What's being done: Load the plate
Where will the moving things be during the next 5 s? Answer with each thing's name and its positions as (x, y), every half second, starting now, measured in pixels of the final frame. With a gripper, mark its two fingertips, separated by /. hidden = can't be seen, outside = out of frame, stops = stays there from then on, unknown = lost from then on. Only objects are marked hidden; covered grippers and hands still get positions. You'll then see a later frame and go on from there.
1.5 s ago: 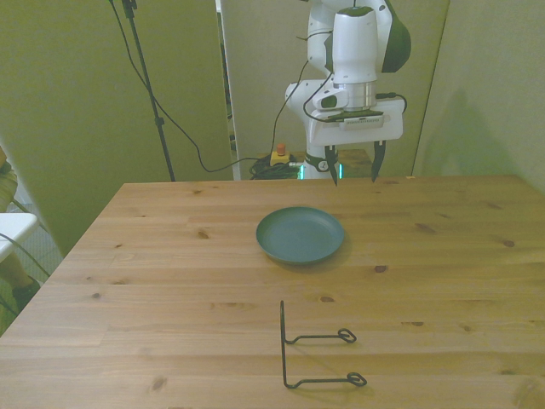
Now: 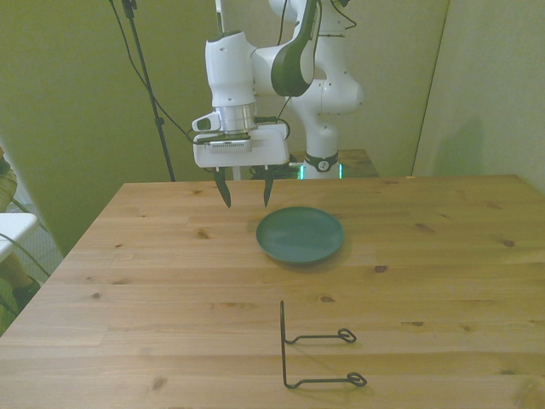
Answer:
teal plate: (300, 235) (300, 235) (301, 235) (301, 235) (301, 235) (301, 235) (302, 235) (306, 235) (307, 229) (308, 223) (305, 225)
robot gripper: (229, 207)/(266, 206) (227, 215)/(263, 214) (224, 223)/(261, 222) (221, 231)/(259, 229) (245, 242)/(280, 235) (253, 243)/(283, 236) (261, 242)/(277, 237) (265, 239)/(270, 236) (264, 225)/(269, 223) (263, 212)/(268, 209) (257, 208)/(262, 204)

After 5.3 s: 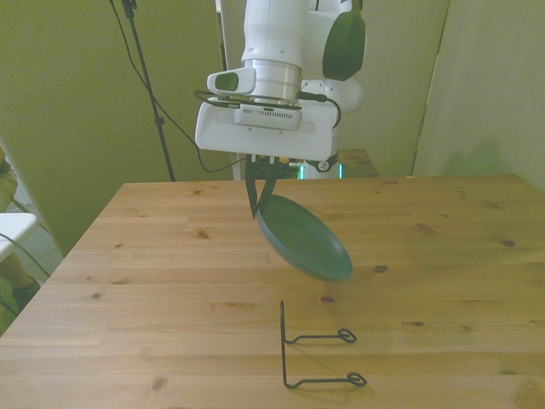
teal plate: (304, 238) (310, 244) (304, 254) (300, 272) (305, 284) (312, 291) (312, 291) (308, 285) (306, 284) (303, 288) (300, 292)
robot gripper: (254, 218)/(260, 214) (257, 218)/(264, 213) (250, 222)/(258, 217) (251, 233)/(260, 227) (262, 240)/(272, 235) (273, 244)/(284, 240) (279, 245)/(289, 242) (281, 243)/(291, 241) (283, 245)/(292, 243) (282, 252)/(291, 250) (281, 259)/(290, 257)

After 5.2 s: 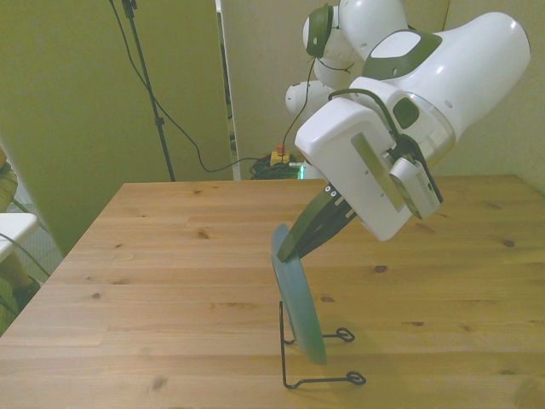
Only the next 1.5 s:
teal plate: (299, 294) (302, 307) (304, 317) (310, 331)
robot gripper: (280, 262)/(290, 260) (285, 277)/(293, 275) (285, 285)/(294, 284) (282, 286)/(293, 291)

